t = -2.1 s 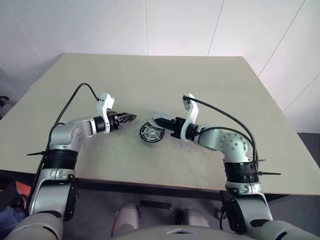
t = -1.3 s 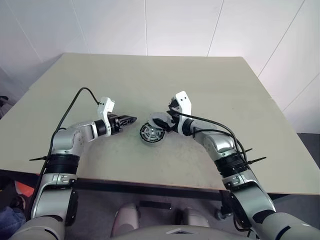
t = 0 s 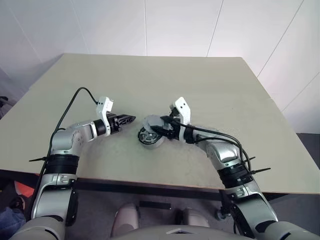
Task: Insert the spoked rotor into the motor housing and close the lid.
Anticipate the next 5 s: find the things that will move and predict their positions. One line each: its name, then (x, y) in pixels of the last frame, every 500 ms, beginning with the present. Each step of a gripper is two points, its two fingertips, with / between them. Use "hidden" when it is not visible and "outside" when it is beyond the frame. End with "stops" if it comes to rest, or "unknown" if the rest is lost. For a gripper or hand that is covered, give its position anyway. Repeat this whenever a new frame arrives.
gray round lid: (154, 125) (154, 134) (154, 137) (155, 138) (156, 140) (158, 144) (159, 146) (159, 147) (157, 146) stops
gray motor housing: (151, 136) (152, 140) (153, 142) (154, 142) (154, 144) (156, 148) stops
spoked rotor: (150, 134) (152, 138) (153, 140) (154, 140) (154, 142) (156, 146) (157, 149) (157, 149) hidden hidden hidden
left gripper: (136, 118)/(134, 116) (135, 118)/(134, 117) (135, 118)/(134, 117) (135, 119)/(133, 118) (134, 119)/(133, 118) (134, 119)/(132, 118) (134, 120)/(132, 119) (134, 120)/(132, 119) (134, 120)/(132, 119) (134, 121)/(132, 120) (134, 124)/(132, 123)
right gripper: (150, 127)/(160, 118) (151, 137)/(159, 125) (152, 141)/(159, 128) (153, 141)/(159, 129) (154, 144)/(160, 130) (157, 150)/(160, 134) (158, 153)/(160, 136) (159, 155)/(160, 136) (162, 157)/(162, 135) (171, 164)/(171, 144) (176, 176)/(175, 164)

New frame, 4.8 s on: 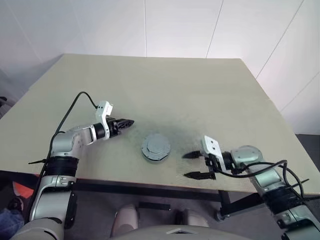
gray round lid: (156, 146) (156, 146) (152, 138) (148, 130) (147, 127) stops
gray motor housing: (156, 150) (156, 150) (152, 142) (148, 133) (147, 131) (146, 130) stops
left gripper: (134, 121)/(133, 121) (132, 127)/(131, 126) (130, 127)/(128, 126) (129, 126)/(127, 126) (131, 124)/(130, 123) (134, 121)/(133, 121) (130, 121)/(129, 119) (129, 121)/(127, 120) stops
right gripper: (183, 175)/(182, 157) (166, 179)/(165, 173) (155, 162)/(155, 159) (149, 143)/(151, 140) (153, 123)/(156, 118) (151, 115)/(158, 106) (145, 125)/(150, 116) (142, 130)/(151, 115) (142, 129)/(151, 115) stops

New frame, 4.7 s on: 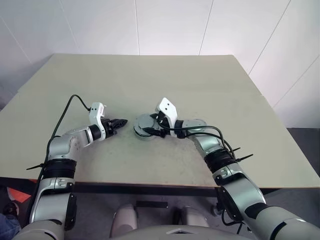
right gripper: (142, 129)/(150, 116) (142, 129)/(149, 117) (143, 130)/(149, 118) (141, 133)/(146, 121) (139, 135)/(147, 119) (139, 134)/(147, 119) (140, 132)/(148, 118) stops

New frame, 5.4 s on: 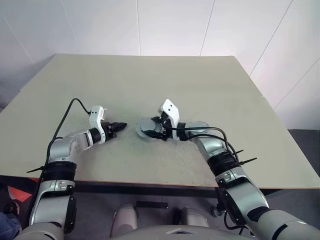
left gripper: (127, 124)/(126, 123) (127, 124)/(126, 124) (127, 125)/(126, 125) (127, 125)/(126, 125) (127, 125)/(126, 125) (127, 127)/(126, 126) (132, 123)/(131, 123) (141, 116)/(139, 116) (147, 113)/(145, 112) (147, 118)/(145, 117) (142, 116)/(140, 115)

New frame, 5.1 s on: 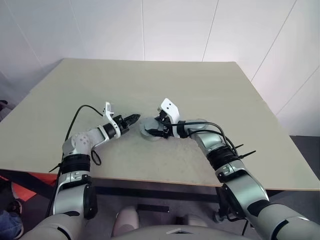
gray round lid: (151, 127) (151, 127) (151, 127) (151, 127) (152, 127) (153, 127) (155, 128) (156, 129) (157, 127) (158, 126) (158, 124)
gray motor housing: (151, 130) (151, 129) (151, 129) (151, 129) (152, 130) (153, 130) (156, 129) (157, 128) stops
left gripper: (141, 116)/(139, 115) (143, 117)/(142, 116) (135, 118)/(133, 117) (125, 108)/(124, 107) (127, 110)/(125, 109) (129, 112)/(128, 111) (130, 112)/(128, 112) (130, 112)/(128, 112) (131, 113)/(129, 113) stops
right gripper: (146, 130)/(154, 118) (146, 130)/(154, 118) (146, 130)/(153, 118) (146, 130)/(154, 118) (146, 131)/(155, 118) (148, 131)/(156, 118) (151, 132)/(159, 120) (152, 134)/(160, 121) (153, 132)/(160, 119) (153, 130)/(161, 117) (154, 128)/(162, 116)

